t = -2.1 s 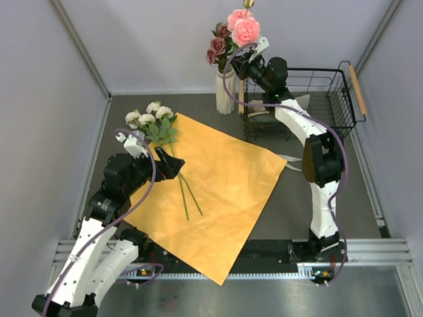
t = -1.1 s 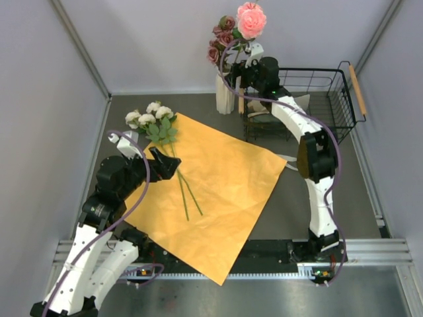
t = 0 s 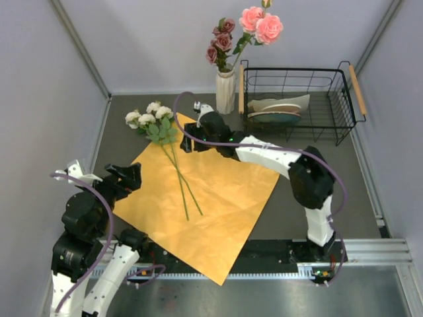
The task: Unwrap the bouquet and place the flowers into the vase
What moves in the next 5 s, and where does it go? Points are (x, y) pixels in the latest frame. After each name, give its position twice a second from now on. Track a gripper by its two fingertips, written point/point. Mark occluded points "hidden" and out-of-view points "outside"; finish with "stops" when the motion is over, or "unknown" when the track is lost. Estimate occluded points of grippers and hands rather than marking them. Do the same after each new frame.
white rose stem: (171, 144) (171, 144) (170, 144) (170, 143) (169, 129) (172, 75) (206, 33) (224, 18) (239, 7) (237, 13) (236, 31)
robot's left gripper: (118, 173)/(138, 163) (122, 173)/(141, 164) (123, 173)/(142, 164) (123, 173)/(142, 164) (123, 173)/(142, 164) (123, 173)/(142, 164) (124, 172)/(143, 164) (127, 168)/(147, 160) (131, 166)/(151, 158) stops
robot's right gripper: (181, 146)/(194, 144) (167, 154)/(174, 153) (168, 154)/(172, 154) (170, 154)/(171, 154) (172, 144)/(172, 144) (178, 89)/(178, 89) (218, 53)/(218, 53) (240, 23)/(240, 23) (236, 15)/(236, 15) (235, 18)/(235, 18) (229, 50)/(229, 50)

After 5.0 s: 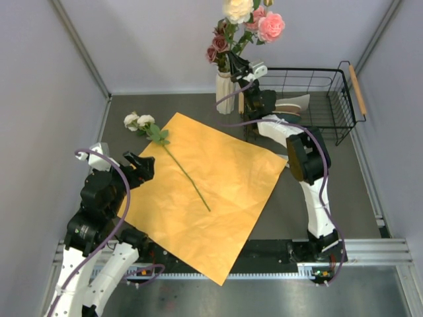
pink rose stem: (254, 34) (254, 33) (254, 31) (259, 28) stops
white rose stem: (166, 149) (166, 149) (166, 149) (166, 149) (166, 149) (166, 149) (166, 149) (166, 149) (166, 149) (168, 147) (171, 142)
robot's left gripper: (132, 166)/(152, 158) (134, 166)/(153, 158) (134, 166)/(153, 158) (133, 166)/(152, 158) (134, 167)/(153, 159) (154, 173)/(172, 165) (167, 177)/(183, 166) (163, 164)/(170, 156) (166, 156)/(170, 151) (168, 149)/(169, 148) (170, 147)/(170, 147)
robot's right gripper: (229, 51)/(229, 51) (232, 57)/(232, 57) (229, 56)/(229, 56) (229, 65)/(235, 63) (226, 71)/(247, 63) (231, 85)/(256, 78) (216, 132)/(238, 126) (224, 151)/(245, 146) (225, 154)/(246, 148) (226, 156)/(247, 149) (227, 158)/(248, 151)

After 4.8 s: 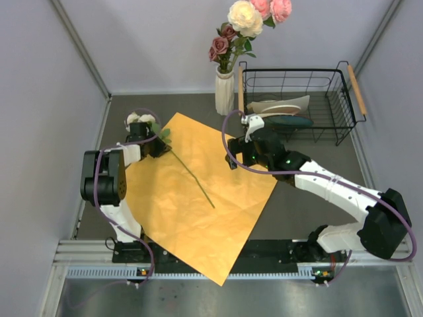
white rose stem: (169, 147) (176, 129) (179, 131) (180, 130) (181, 130) (181, 128) (199, 114) (242, 76) (270, 40) (279, 30) (278, 30)
robot's left gripper: (169, 148)/(170, 147) (178, 132)/(178, 132) (183, 146)/(183, 146) (186, 151)/(186, 151) (186, 148)/(186, 148) (187, 147)/(187, 147) (181, 142)/(186, 146) (168, 145)/(176, 150) stops
robot's right gripper: (227, 157)/(247, 150) (227, 158)/(245, 150) (206, 137)/(214, 128) (190, 160)/(190, 155) (186, 161)/(186, 159) (185, 160)/(185, 159) (189, 158)/(189, 158) (243, 92)/(243, 92) (267, 44)/(267, 44) (263, 41)/(263, 41) (259, 43)/(259, 43)

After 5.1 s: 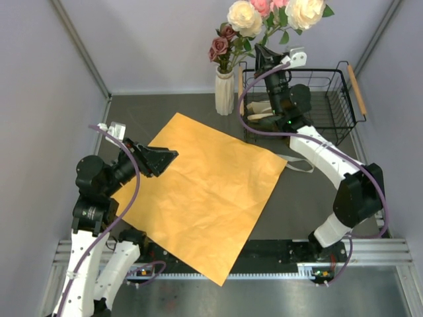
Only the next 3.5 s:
white rose stem: (239, 35) (237, 33) (232, 30) (230, 28) stops
white rose stem: (277, 30) (263, 36) (246, 34) (239, 35) (235, 34) stops
robot's right gripper: (258, 43)/(258, 43) (245, 53)/(245, 53) (236, 53)/(236, 53) (230, 64)/(230, 64) (222, 73)/(236, 68) (238, 89)/(260, 86) (247, 135)/(270, 131) (275, 129)/(301, 125)

